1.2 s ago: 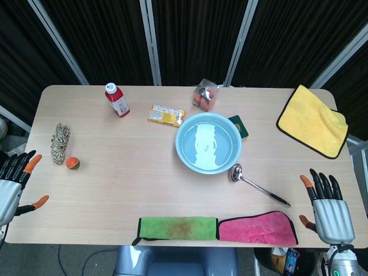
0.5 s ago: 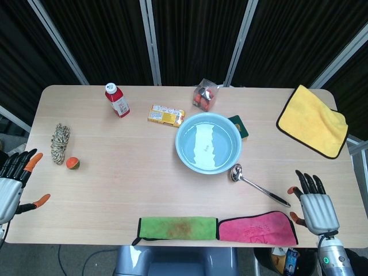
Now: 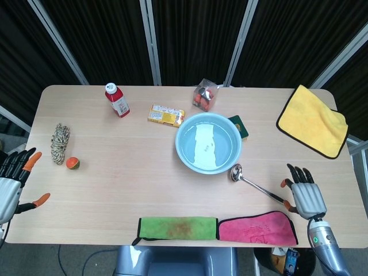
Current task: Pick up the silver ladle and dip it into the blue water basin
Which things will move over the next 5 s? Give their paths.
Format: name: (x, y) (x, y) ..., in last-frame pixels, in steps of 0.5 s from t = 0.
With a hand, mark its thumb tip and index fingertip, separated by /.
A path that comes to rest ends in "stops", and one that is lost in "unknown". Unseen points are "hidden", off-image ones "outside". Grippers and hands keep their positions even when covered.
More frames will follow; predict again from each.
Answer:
silver ladle: (258, 186) (258, 186) (258, 186) (258, 186) (258, 186) (258, 186) (259, 190) (259, 194) (261, 195) (266, 195) (272, 196)
left robot hand: (49, 194)/(41, 153) (46, 194)/(36, 152) (47, 194)/(38, 152) (45, 193)/(35, 151) (43, 191)/(31, 149) (42, 190)/(30, 148) (40, 190)/(27, 147) (39, 190)/(26, 148) (39, 190)/(26, 148) (40, 191)/(27, 149) (42, 192)/(29, 150)
right robot hand: (285, 202)/(282, 186) (281, 197)/(279, 182) (276, 198)/(275, 184) (270, 198)/(269, 186) (267, 196)/(265, 186) (266, 193)/(264, 186) (265, 192)/(263, 187) (265, 193)/(263, 188) (267, 194)/(266, 190) (274, 195)/(273, 191) (281, 196)/(280, 192)

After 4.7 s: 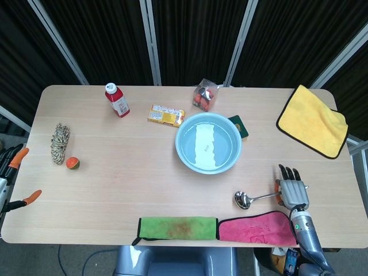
silver ladle: (268, 195) (275, 197) (279, 195) (281, 190) (279, 176) (271, 164) (256, 158) (243, 154) (236, 151) (231, 152) (230, 154)
left robot hand: (41, 191)/(28, 149) (42, 192)/(30, 150) (44, 193)/(32, 151) (45, 194)/(34, 152) (44, 192)/(32, 150) (39, 187)/(25, 145) (34, 183)/(17, 141) (30, 180)/(13, 138) (32, 180)/(14, 138) (35, 180)/(19, 138) (35, 180)/(19, 138)
right robot hand: (277, 195)/(276, 191) (284, 196)/(283, 192) (289, 196)/(289, 192) (291, 191)/(290, 187) (289, 177)/(288, 172) (281, 164)/(280, 160) (267, 157)/(265, 153) (253, 152)/(252, 147) (247, 150)/(245, 145) (242, 153)/(241, 148) (240, 156)/(238, 151)

